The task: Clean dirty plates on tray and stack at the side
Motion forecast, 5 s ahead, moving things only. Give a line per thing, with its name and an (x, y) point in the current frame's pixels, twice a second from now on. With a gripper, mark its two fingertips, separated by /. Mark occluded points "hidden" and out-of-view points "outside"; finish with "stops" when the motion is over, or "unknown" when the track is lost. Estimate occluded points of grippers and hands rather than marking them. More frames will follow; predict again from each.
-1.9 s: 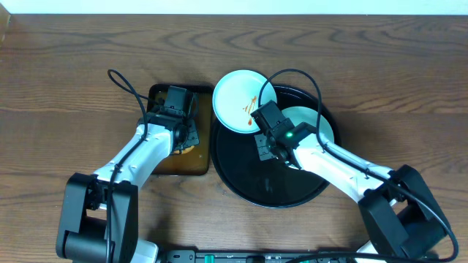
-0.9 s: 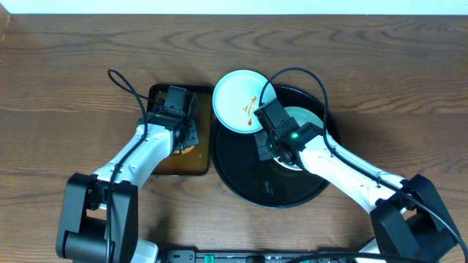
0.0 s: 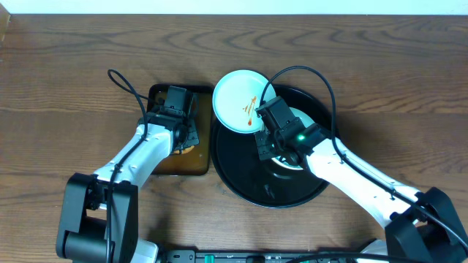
clean pale green plate: (290, 139) (289, 139) (284, 138) (269, 137) (258, 142) (258, 142) (258, 142) (255, 142) (253, 138) (272, 131) (308, 121)
right gripper: (263, 150)/(270, 147) (261, 150)/(269, 146) (258, 149)/(267, 146) (249, 146)/(264, 143) (247, 140)/(272, 137) (281, 129)/(296, 128) (287, 131)/(297, 131) (283, 135)/(291, 135) (284, 133)/(291, 133) (303, 128)/(309, 128) (336, 124)/(342, 125)

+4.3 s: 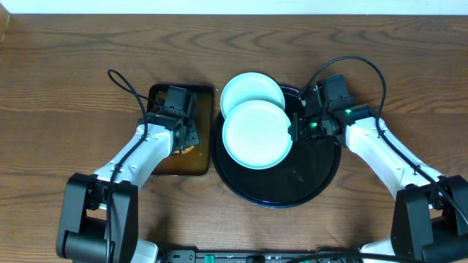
clean pale green plate: (257, 134) (294, 125) (330, 116) (366, 116) (376, 122) stops
sauce-stained pale green plate: (252, 104) (252, 104) (252, 104) (252, 104) (252, 104) (252, 104) (252, 104) (252, 104) (254, 128) (263, 139) (267, 147)
green and orange sponge: (183, 138) (183, 138) (183, 138) (183, 138) (183, 138) (183, 138) (183, 138) (183, 138) (183, 138) (197, 129) (217, 129)
left gripper: (176, 140)/(192, 140) (176, 140)/(192, 140) (176, 140)/(192, 140) (176, 140)/(192, 140) (176, 140)/(192, 140) (176, 140)/(192, 140) (176, 140)/(192, 140) (176, 140)/(192, 140) (176, 140)/(192, 140) (189, 134)/(203, 134) (207, 134)/(221, 135)
right gripper: (290, 129)/(296, 129) (323, 125)/(329, 127) (356, 121)/(362, 124) (387, 123)/(393, 127) (386, 121)/(399, 128) (333, 104)/(352, 107) (290, 103)/(304, 104) (279, 111)/(288, 111) (282, 122)/(287, 122) (287, 132)/(293, 132) (290, 138)/(296, 138)

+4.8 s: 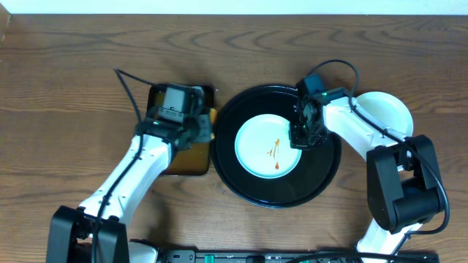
sauce-stained pale green plate: (268, 146) (265, 148) (262, 150) stops
green and orange sponge: (205, 124) (234, 137) (262, 149) (270, 155) (252, 151) (248, 151) (260, 155) (272, 159) (263, 154) (244, 142) (217, 131)
left gripper: (196, 130)/(209, 130) (225, 141)/(238, 142) (253, 152)/(267, 154) (262, 157)/(275, 159) (243, 153)/(256, 154) (239, 153)/(253, 154) (252, 158)/(265, 159) (264, 162)/(278, 163) (256, 157)/(269, 158) (236, 146)/(249, 148) (211, 134)/(224, 136)
right gripper: (291, 137)/(297, 137) (288, 139)/(294, 139) (285, 142)/(291, 142) stops

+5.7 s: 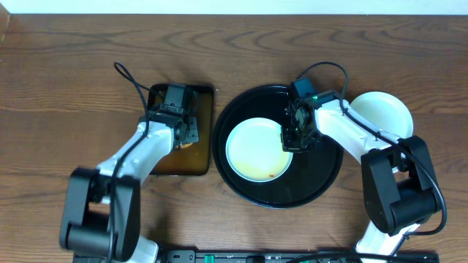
sauce-stained pale green plate: (260, 150) (260, 150) (260, 150) (260, 150) (255, 146) (263, 128) (283, 118) (296, 114) (292, 138) stops
right gripper: (283, 142)/(289, 142) (283, 139)/(290, 139) (282, 137)/(290, 137) (279, 136)/(288, 136) (277, 137)/(284, 137) (288, 123)/(294, 123) (302, 115)/(308, 115) (307, 114)/(314, 113) (300, 121)/(325, 107) (303, 118)/(320, 112) (316, 119)/(331, 117)

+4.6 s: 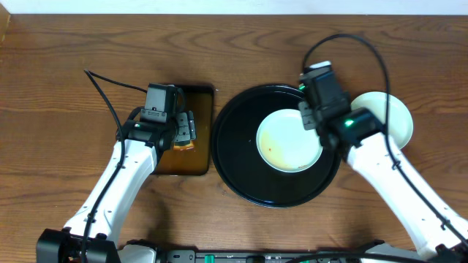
sauce-stained pale green plate: (290, 140) (290, 140) (290, 140) (284, 137) (284, 118) (298, 128) (298, 132) (295, 135) (295, 134) (294, 131) (298, 120)
right gripper: (303, 117)/(319, 113) (320, 120)/(333, 118) (313, 129)/(322, 129) (313, 128)/(319, 128) (317, 114)/(323, 114) (326, 120)/(332, 120) (327, 123)/(332, 123) (324, 125)/(330, 125) (325, 124)/(330, 124) (323, 122)/(329, 122) (320, 118)/(327, 117)

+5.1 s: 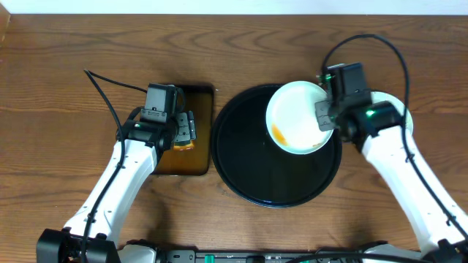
sauce-stained pale green plate: (300, 118) (290, 107) (293, 100) (314, 99) (371, 108) (379, 121) stops
left gripper: (175, 129)/(194, 128) (175, 129)/(194, 128) (175, 129)/(194, 128) (175, 129)/(194, 128) (175, 129)/(194, 128) (175, 129)/(194, 128) (172, 133)/(195, 131) (168, 149)/(194, 149) (159, 167)/(188, 167) stops
right gripper: (320, 117)/(326, 115) (306, 111)/(313, 108) (306, 107)/(313, 105) (327, 106)/(333, 105) (384, 113)/(390, 116) (388, 118)/(397, 122) (357, 117)/(381, 122) (354, 141)/(380, 146) (355, 164)/(382, 170) stops

